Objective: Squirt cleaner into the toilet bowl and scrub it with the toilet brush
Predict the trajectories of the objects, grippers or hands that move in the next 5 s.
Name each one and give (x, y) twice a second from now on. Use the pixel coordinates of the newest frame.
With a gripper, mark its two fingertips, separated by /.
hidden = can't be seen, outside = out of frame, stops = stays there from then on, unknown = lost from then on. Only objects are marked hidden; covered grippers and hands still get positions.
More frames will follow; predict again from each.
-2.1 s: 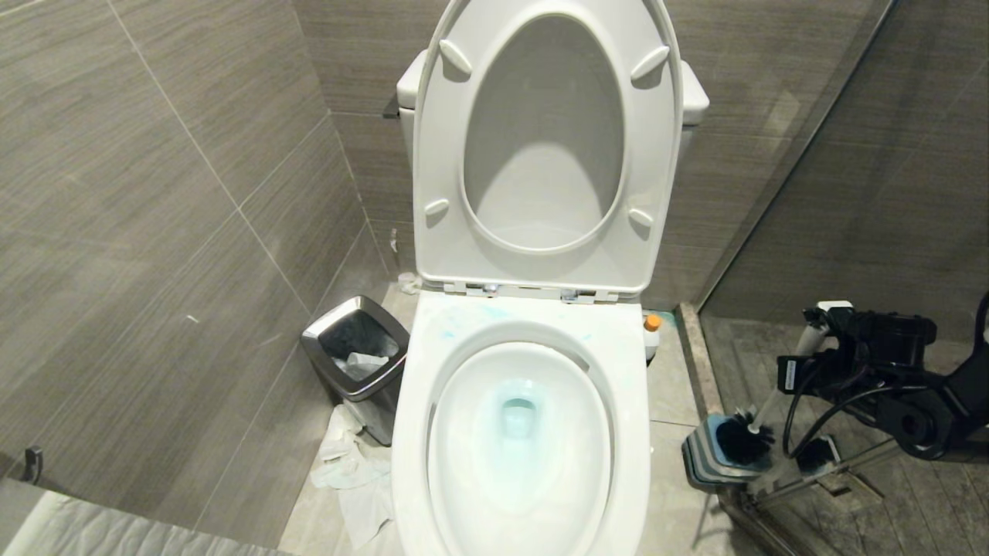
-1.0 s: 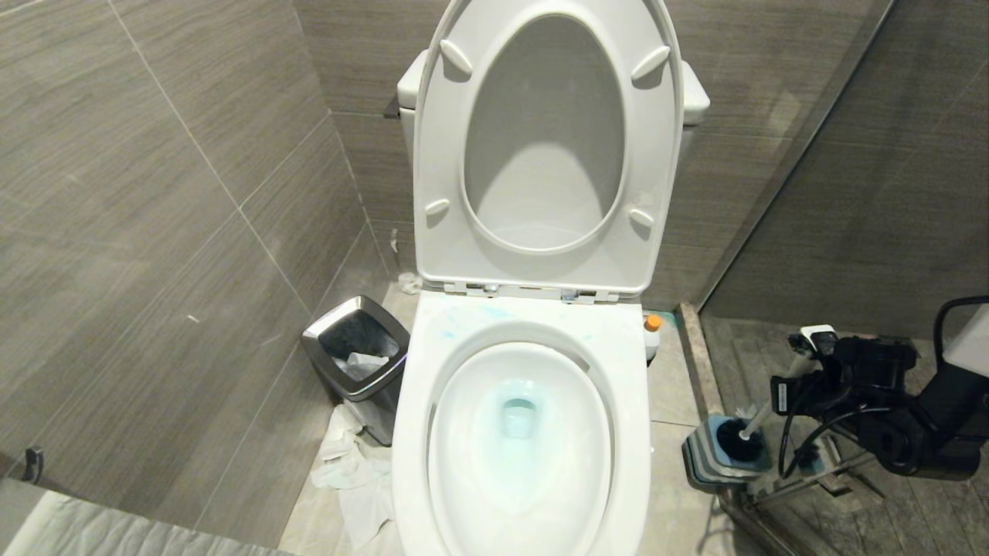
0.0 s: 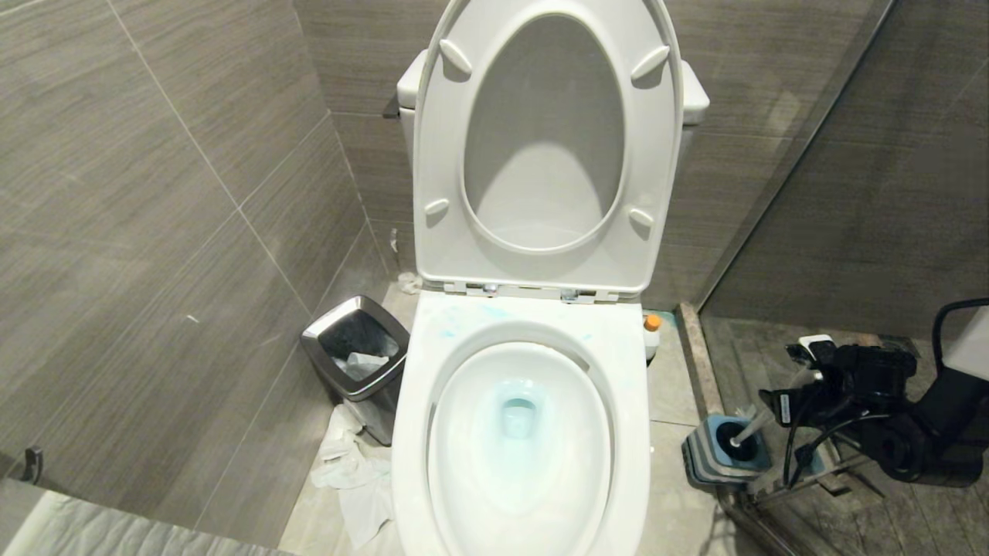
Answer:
robot's right gripper: (763, 394)/(809, 391) (784, 413)/(848, 406) (814, 377)/(895, 366) (903, 292)/outside (984, 336)/outside outside outside outside outside outside outside

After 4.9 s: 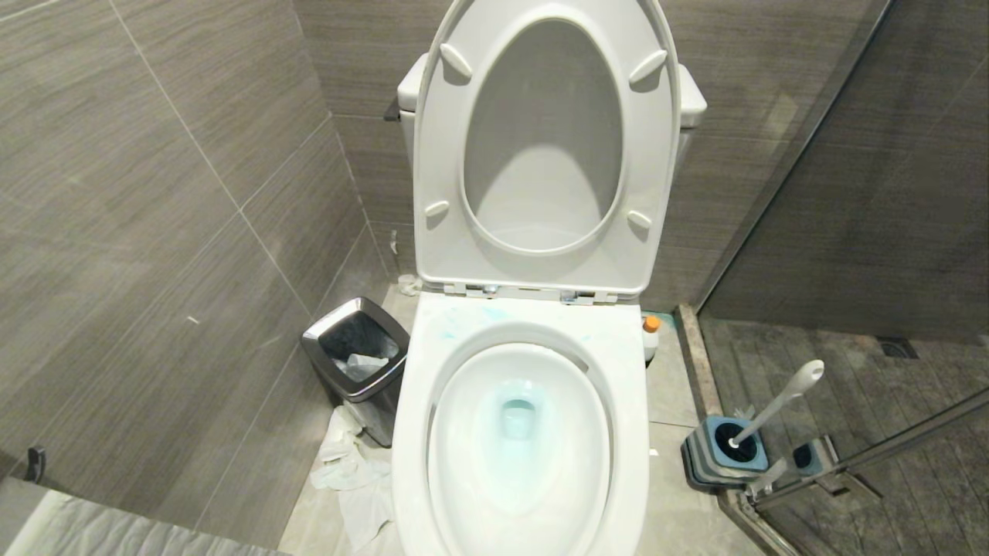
white-handled toilet brush: (770, 412) (770, 412) (770, 412) (770, 412) (770, 412) (770, 412) (770, 412) (771, 411) (773, 409) (775, 407) (790, 394)
white toilet seat: (547, 139) (547, 139) (547, 139) (547, 139) (547, 139) (547, 139) (547, 139) (548, 137) (549, 134) (550, 130) (558, 108)
chrome flush lever: (391, 113) (391, 113) (391, 113) (391, 113) (391, 113) (391, 113) (391, 111) (389, 106) (387, 100) (384, 94) (366, 48)
robot's left gripper: outside outside outside outside outside (113, 42)/(116, 42) (228, 33)/(230, 33) (290, 35)/(292, 35) (300, 71)/(302, 71) (289, 73)/(291, 73) (281, 28)/(283, 28)

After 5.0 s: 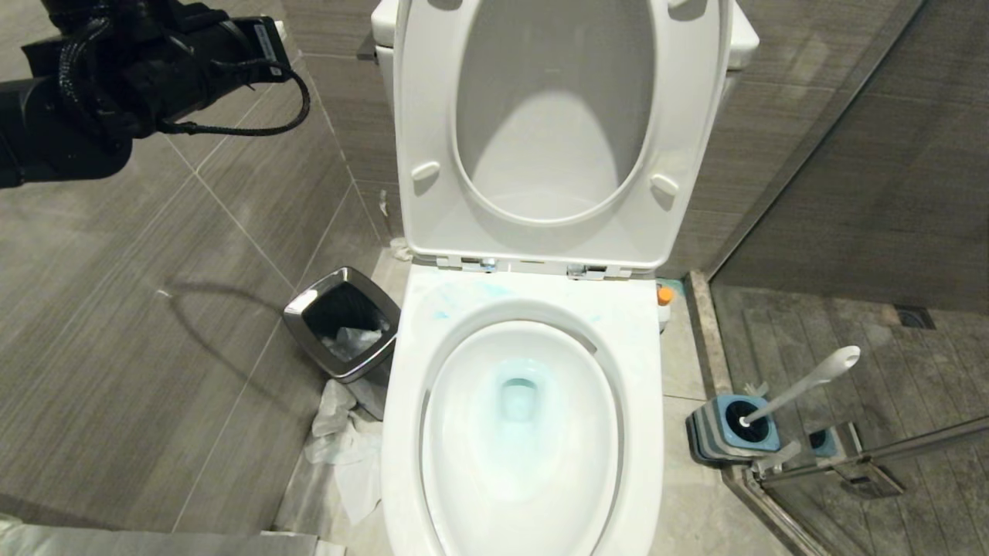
white-handled toilet brush: (790, 394) (813, 381) (821, 378) (822, 378) (824, 377) (826, 376) (841, 369) stops
white toilet seat: (558, 108) (567, 86) (572, 80) (572, 79) (573, 78) (574, 77) (577, 67) stops
robot's left gripper: (281, 28)/(283, 28) outside outside outside outside outside outside outside outside outside outside

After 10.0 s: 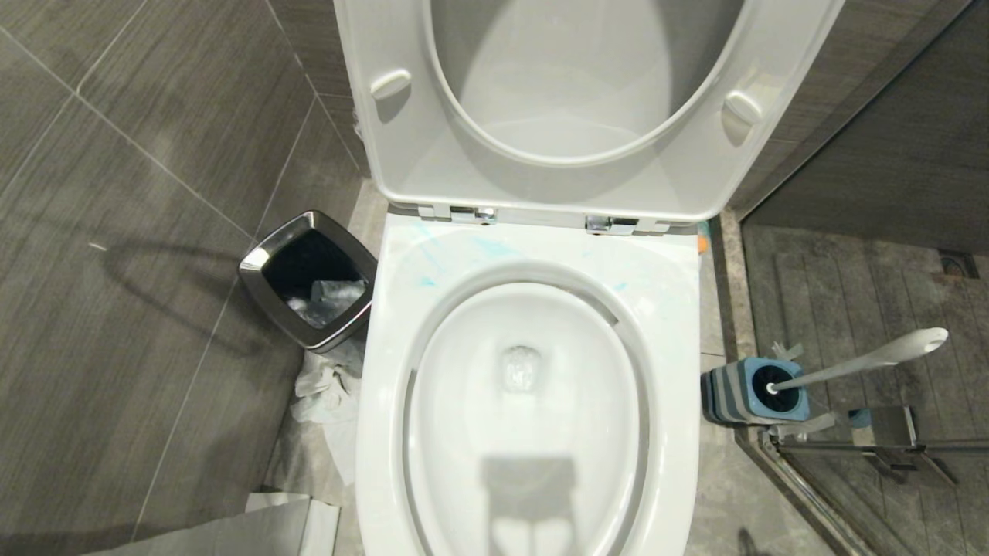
white toilet seat: (578, 65) (578, 65) (578, 65) (578, 65) (578, 65) (578, 65) (579, 65) (586, 62) (598, 61) stops

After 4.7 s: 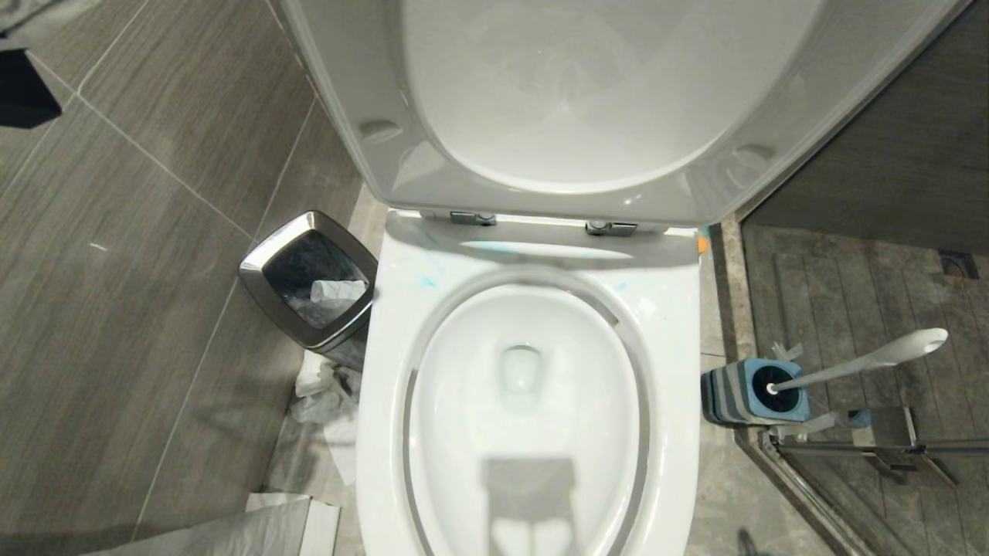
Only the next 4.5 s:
white toilet seat: (604, 60) (604, 60) (604, 60) (604, 60) (604, 60) (604, 60) (604, 60) (608, 62) (616, 69) (617, 90)
robot's left gripper: outside outside outside outside outside outside outside outside outside (205, 76)/(201, 74)

